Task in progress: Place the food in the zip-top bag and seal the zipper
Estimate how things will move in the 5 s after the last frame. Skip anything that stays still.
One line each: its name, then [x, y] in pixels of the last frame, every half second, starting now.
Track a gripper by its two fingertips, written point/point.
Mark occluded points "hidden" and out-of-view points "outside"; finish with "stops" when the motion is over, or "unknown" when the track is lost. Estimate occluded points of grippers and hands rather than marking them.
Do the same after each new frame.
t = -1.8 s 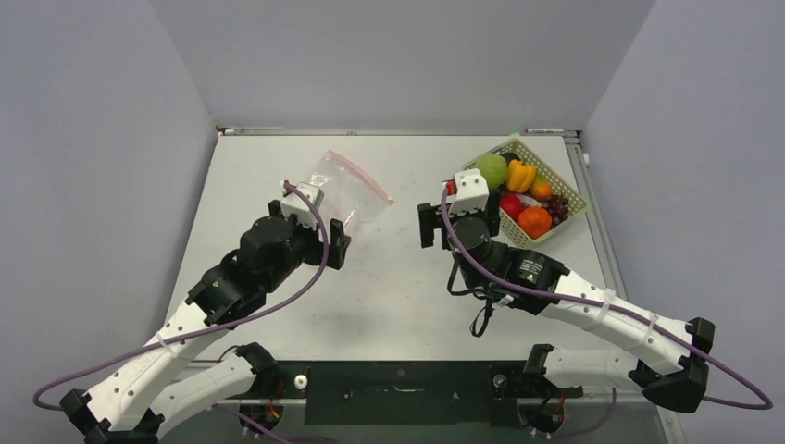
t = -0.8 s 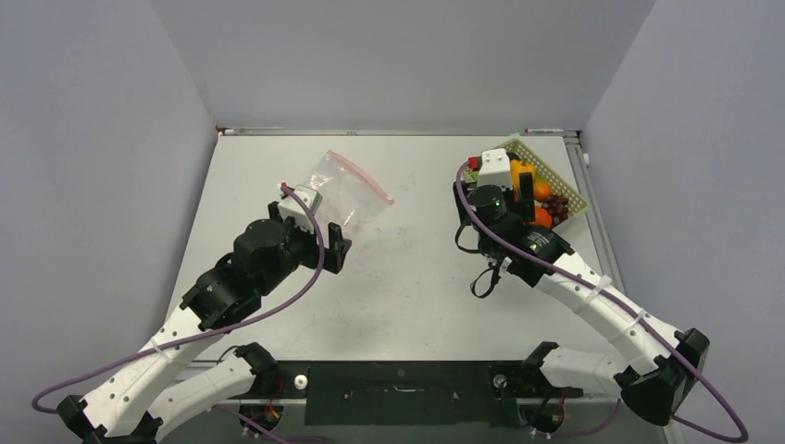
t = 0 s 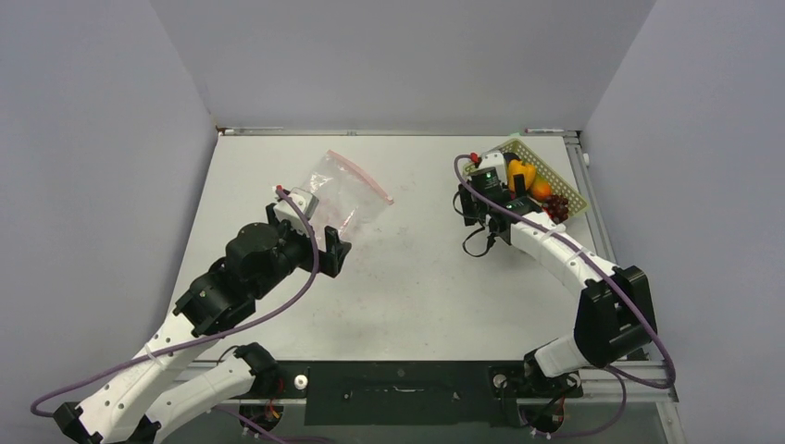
yellow-green plastic basket: [525, 193] [525, 193] [525, 193] [525, 193] [525, 196] [520, 212] [505, 218] [482, 225] [476, 230] [470, 234] [470, 235]
green cabbage: hidden hidden hidden hidden [494, 169] [501, 174] [483, 179] [460, 188] [453, 193] [447, 197] [446, 197]
round orange pumpkin: hidden hidden hidden hidden [527, 227] [505, 238] [489, 245] [466, 256] [459, 260] [453, 265] [452, 265]
yellow bell pepper: [520, 175] [522, 174] [522, 174] [522, 174] [525, 175] [528, 191] [513, 196] [490, 203] [483, 209] [478, 215] [477, 216]
orange-green mango: [541, 189] [541, 189] [541, 189] [541, 189] [543, 191] [540, 208] hidden hidden hidden [492, 238] [492, 238]
dark red grapes: [556, 209] [556, 209] [556, 209] [556, 209] [554, 212] [533, 240] [518, 247] [497, 257] [491, 262] [487, 267] [487, 267]
dark purple eggplant: [508, 166] [508, 166] [508, 166] [508, 166] [513, 166] [523, 182] [506, 187] [483, 195] [477, 200] [471, 204] [471, 205]
right gripper: [465, 189]/[519, 179] [475, 184]/[518, 177] [477, 184]/[506, 179] [482, 188]/[495, 184] [484, 190]/[492, 188] [480, 200]/[486, 198] [464, 206]/[471, 205] [440, 215]/[447, 214] [430, 220]/[440, 219] [421, 225]/[435, 224] [404, 211]/[440, 204]

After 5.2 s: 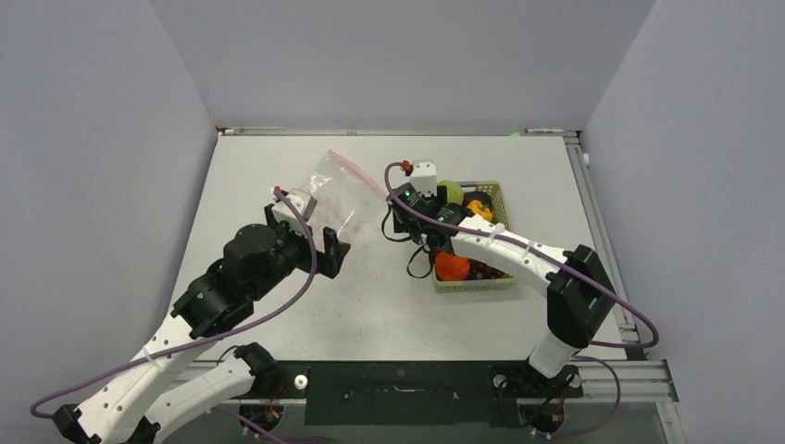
clear zip-top bag with pink zipper: [342, 199] [342, 199] [342, 199] [342, 199] [341, 198] [340, 198] [342, 199] [348, 200] [356, 200] [377, 217] [392, 248]
left gripper: [275, 213]/[347, 247] [271, 213]/[344, 243] [266, 213]/[341, 241] [264, 212]/[340, 240] [264, 212]/[340, 240] [264, 212]/[340, 239] [263, 212]/[339, 239] [255, 212]/[333, 236] [241, 212]/[322, 230] [247, 207]/[327, 229] [254, 201]/[332, 226]
right gripper: [397, 205]/[442, 196] [375, 178]/[429, 174] [353, 177]/[403, 176] [347, 181]/[393, 184] [353, 184]/[384, 186] [359, 186]/[374, 187] [364, 187]/[371, 187] [371, 185]/[377, 185] [382, 185]/[387, 184] [401, 203]/[405, 201] [411, 228]/[414, 224]

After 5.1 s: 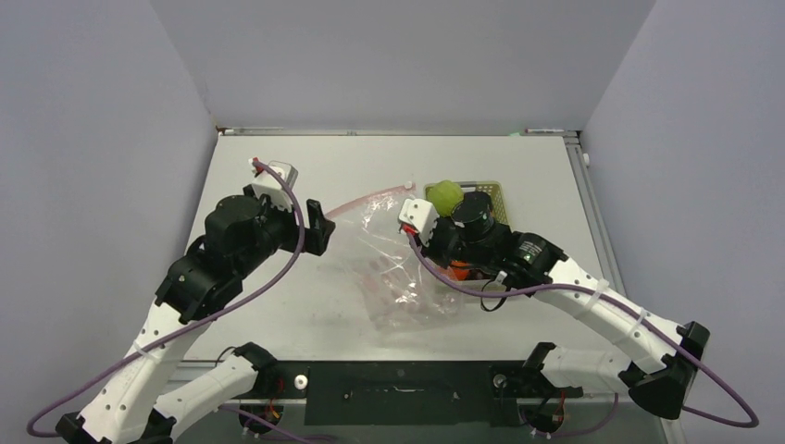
clear zip-top bag with pink zipper: [395, 255] [401, 277] [402, 291] [400, 299] [399, 300] [397, 298] [393, 296] [381, 288] [358, 263] [339, 241] [328, 230]
left gripper: [255, 200]/[332, 226] [267, 210]/[335, 238] [285, 225]/[342, 255] [303, 241]/[349, 274] [318, 256]/[354, 285] [337, 275]/[356, 291] [347, 283]/[353, 288] [343, 275]/[347, 279] [329, 255]/[331, 258] [318, 236]/[319, 240] [313, 223]/[316, 226]
right gripper: [412, 233]/[415, 229] [418, 255]/[419, 251] [422, 267]/[422, 264] [427, 275]/[427, 272] [428, 280]/[428, 276] [427, 278]/[427, 274] [426, 280]/[426, 270] [424, 276]/[426, 249] [416, 257]/[434, 218] [405, 238]/[438, 201] [393, 225]/[436, 196]

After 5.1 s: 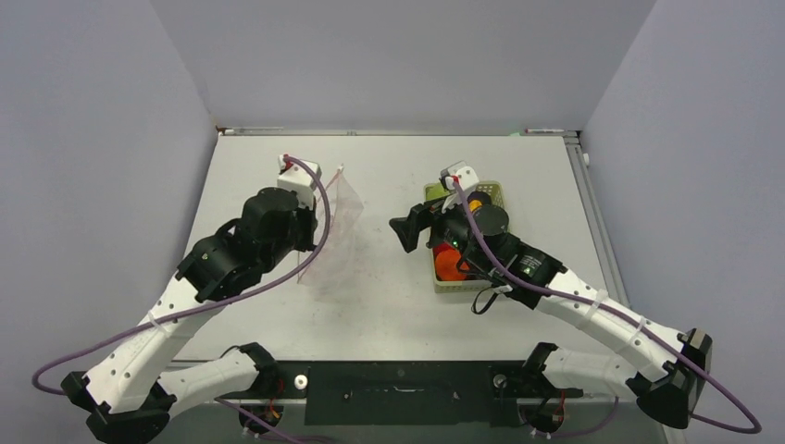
clear zip-top bag with pink zipper: [326, 228] [336, 239] [338, 242] [336, 241] [333, 239] [323, 237] [318, 236] [324, 238] [330, 240] stops
left gripper: [313, 221]/[315, 224] [329, 224]/[332, 227] [331, 228]/[334, 230] [326, 231]/[330, 234] [321, 234]/[325, 237] [321, 230]/[325, 233] [322, 228]/[326, 231] [325, 229]/[328, 232] [327, 230]/[331, 233] stops
right gripper: [391, 223]/[435, 195] [368, 223]/[409, 198] [362, 226]/[393, 206] [364, 229]/[383, 217] [365, 233]/[373, 227] [365, 239]/[371, 234] [365, 242]/[372, 237] [368, 237]/[379, 228] [371, 232]/[386, 219] [385, 231]/[410, 215] [425, 221]/[471, 211]

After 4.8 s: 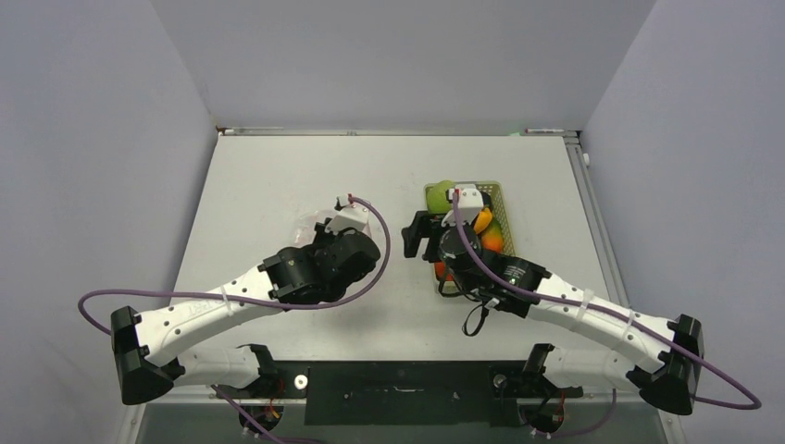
green cabbage: [445, 197] [445, 197] [445, 197] [445, 197] [445, 199] [446, 200] [449, 197] [441, 194] [417, 209] [383, 238] [359, 256]
left gripper: [331, 232]/[335, 234] [332, 232]/[336, 234] [324, 231]/[328, 233] [317, 232]/[321, 235] [314, 233]/[318, 235] stops
right gripper: [405, 233]/[442, 217] [456, 201]/[517, 202] [459, 177]/[519, 183] [445, 172]/[499, 174] [434, 177]/[484, 176] [434, 185]/[474, 183] [442, 185]/[473, 183] [439, 188]/[464, 183] [416, 209]/[436, 196] [382, 241]/[400, 222] [358, 258]/[375, 238]

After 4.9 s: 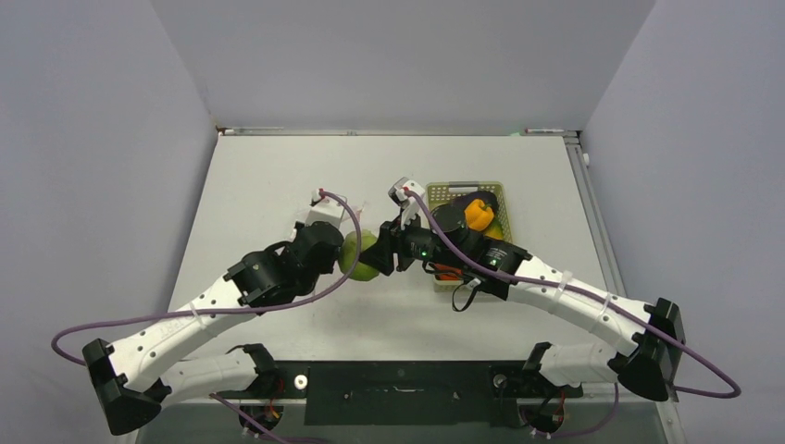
green cabbage: [362, 255] [353, 257] [348, 259] [341, 265] hidden hidden hidden hidden hidden hidden hidden
right gripper: [359, 258]/[378, 238] [353, 260]/[366, 239] [347, 265]/[354, 241] [337, 268]/[344, 240] [339, 261]/[358, 234] [365, 243]/[395, 223] [415, 216]/[476, 204] [437, 220]/[499, 214] [441, 241]/[489, 235] [441, 253]/[474, 249] [441, 251]/[470, 247]

